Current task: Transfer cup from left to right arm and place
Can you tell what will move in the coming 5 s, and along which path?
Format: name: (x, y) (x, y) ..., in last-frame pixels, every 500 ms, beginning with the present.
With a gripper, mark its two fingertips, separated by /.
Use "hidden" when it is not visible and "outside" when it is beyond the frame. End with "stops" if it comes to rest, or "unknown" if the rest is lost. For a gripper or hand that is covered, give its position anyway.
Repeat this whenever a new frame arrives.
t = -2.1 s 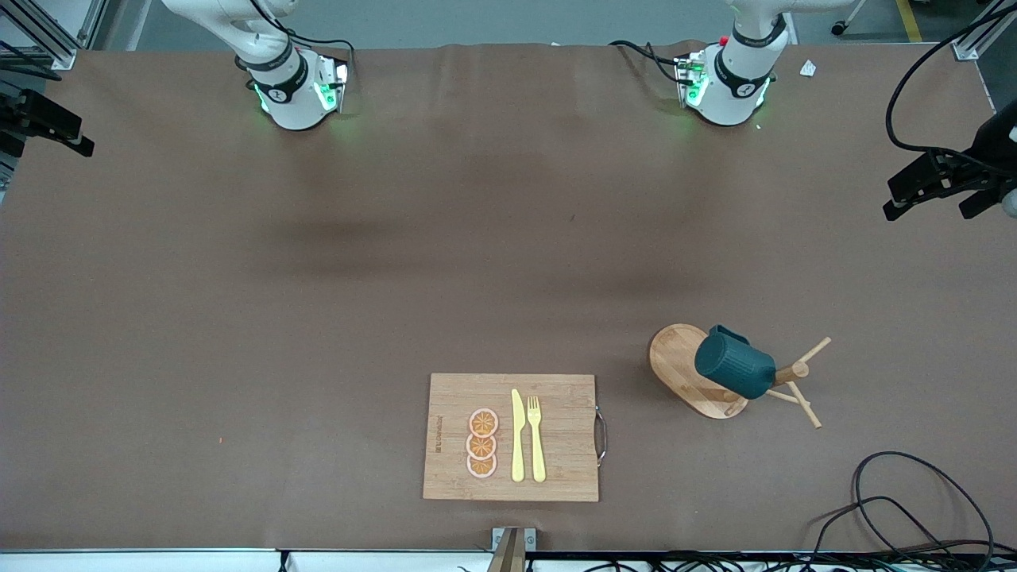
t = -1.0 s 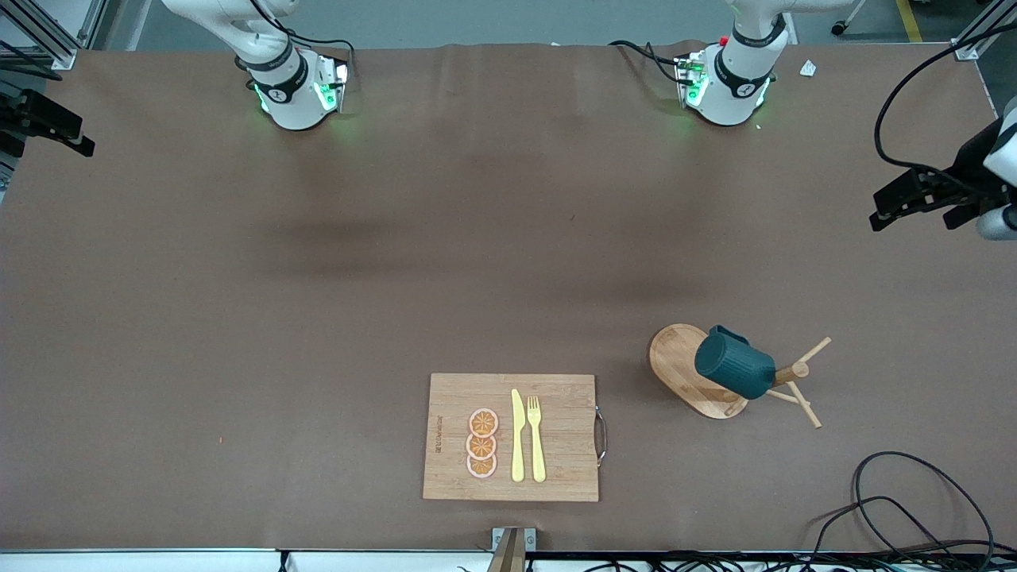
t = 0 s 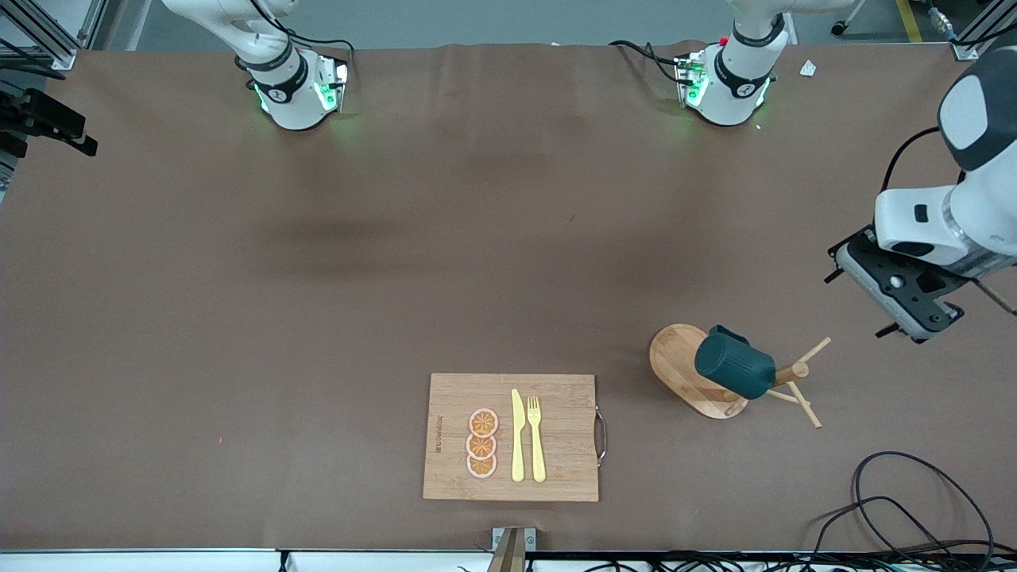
dark teal cup: (734, 362) (734, 362) (734, 362) (734, 363) (733, 366) (733, 367) (733, 368) (733, 369) (729, 368) (709, 357) (672, 340)
robot's left gripper: (832, 282)/(879, 331) (814, 311)/(833, 367) (789, 335)/(792, 389) (770, 345)/(769, 396) (759, 353)/(759, 404) (751, 353)/(750, 403) (745, 353)/(744, 402) (741, 357)/(740, 400) (742, 360)/(743, 405) (724, 350)/(722, 395) (689, 330)/(686, 376)

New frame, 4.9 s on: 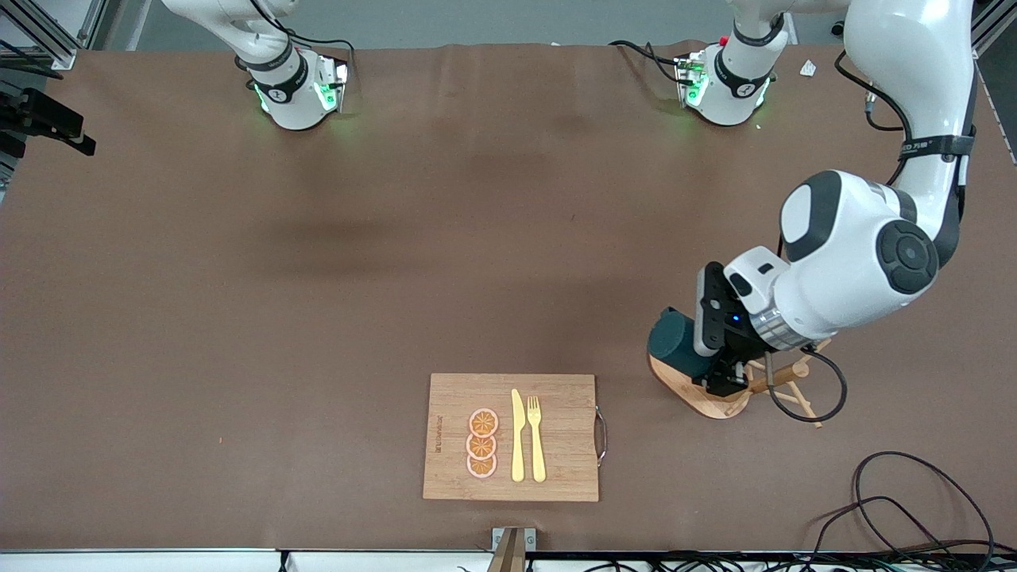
dark teal cup: (685, 345) (631, 324) (568, 281) (533, 248) (516, 230) (513, 242) (508, 258) (503, 260) (491, 241) stops
robot's left gripper: (699, 335)/(697, 381) (653, 316)/(643, 359) (592, 276)/(571, 311) (549, 240)/(522, 267) (532, 224)/(505, 245) (532, 241)/(505, 259) (526, 254)/(497, 271) (519, 259)/(488, 275) (510, 239)/(475, 255) (507, 238)/(470, 254) (496, 229)/(460, 244)

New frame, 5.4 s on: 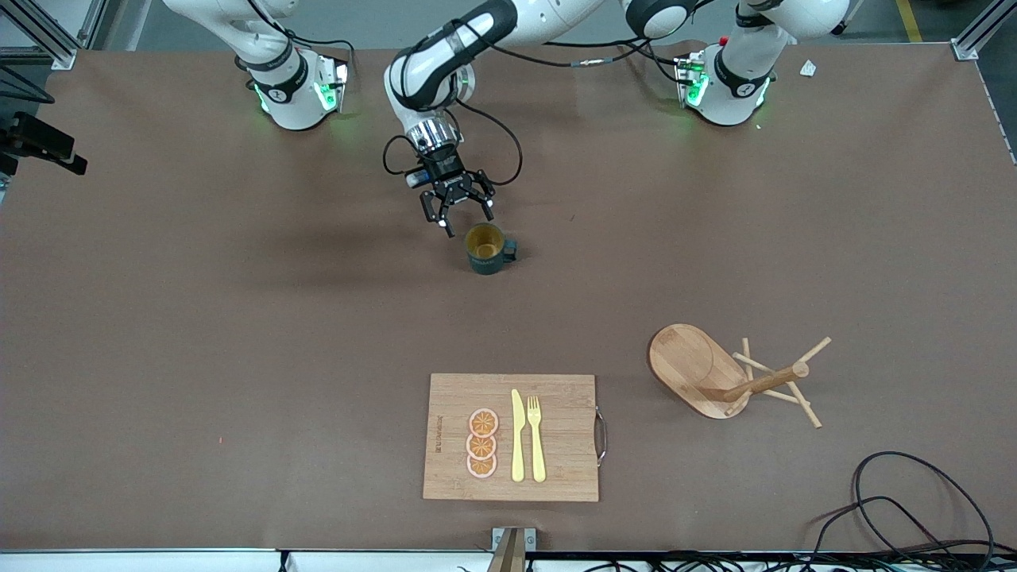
robot's left gripper: (489, 220)/(453, 235) (506, 221)/(476, 246) (569, 264)/(564, 304) (661, 299)/(691, 347) (771, 309)/(833, 353) (857, 270)/(922, 291) (841, 229)/(910, 246) (835, 208)/(904, 223) (837, 208)/(906, 222) stops
robot's right gripper: (17, 169)/(82, 168) (40, 203)/(100, 204) (69, 219)/(123, 233) (198, 213)/(236, 250) (328, 201)/(343, 250) (431, 196)/(430, 242) (475, 194)/(470, 237) (493, 201)/(488, 241) (495, 204)/(490, 242) (491, 213)/(489, 235) (485, 227)/(485, 229)

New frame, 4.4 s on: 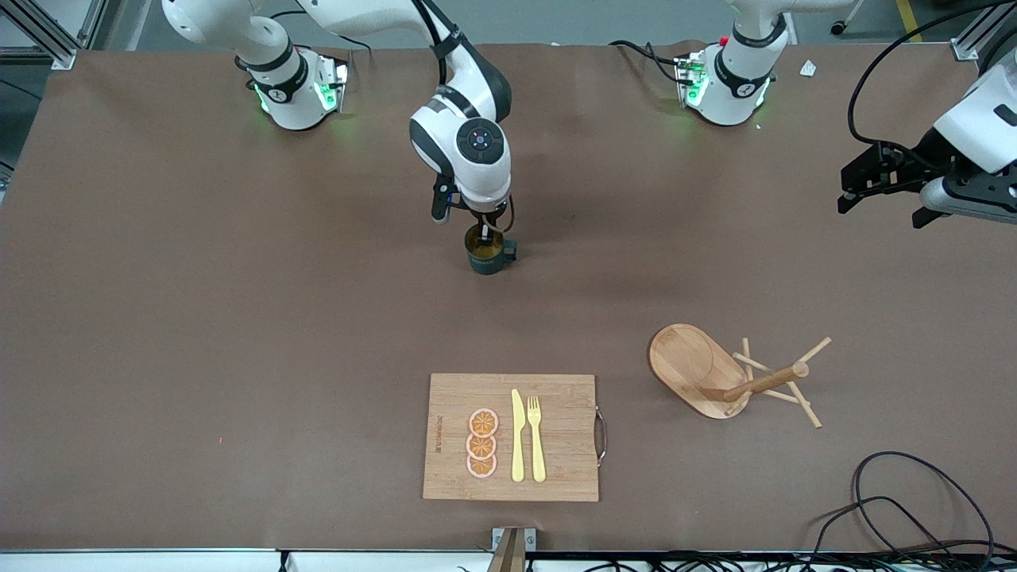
dark teal cup: (489, 249) (476, 249) (452, 248) (385, 245) (308, 250) (246, 274) (234, 290) stops
robot's left gripper: (842, 208)/(911, 222) (843, 209)/(912, 223) (843, 210)/(913, 224) (850, 212)/(920, 225) (859, 214)/(929, 225) stops
robot's right gripper: (492, 209)/(489, 237) (488, 226)/(488, 228) (441, 232)/(442, 235) (372, 232)/(374, 233) (287, 253)/(290, 252) (217, 288)/(219, 286) (215, 306)/(216, 304) (215, 309)/(216, 306) (209, 319)/(217, 301) (183, 316)/(209, 279) (156, 285)/(202, 266)

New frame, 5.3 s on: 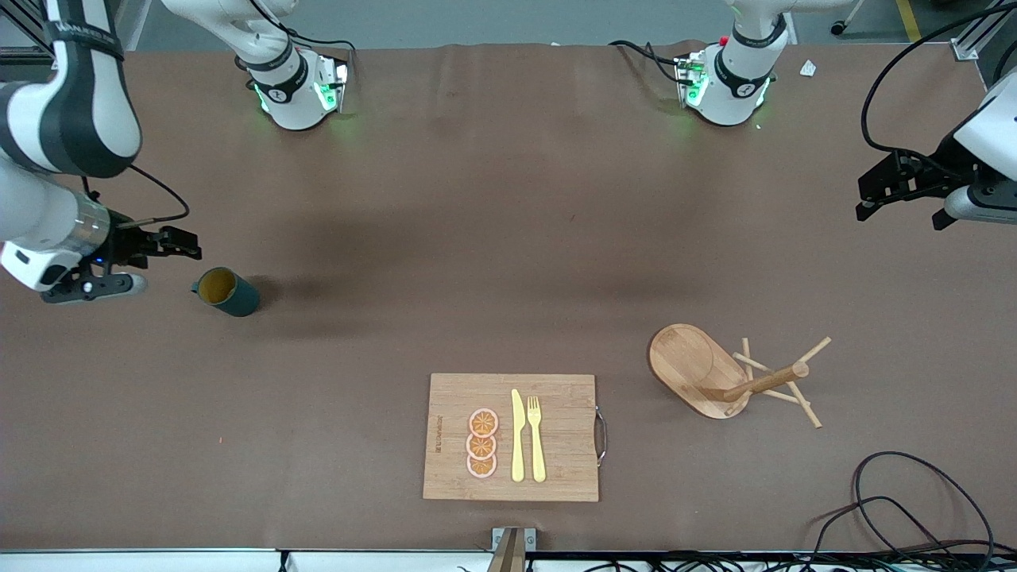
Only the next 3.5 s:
robot's right gripper: (147, 263)/(198, 254) (87, 232)/(147, 227) (60, 230)/(124, 226) (63, 219)/(127, 215) (35, 185)/(102, 182) (31, 174)/(99, 170) stops

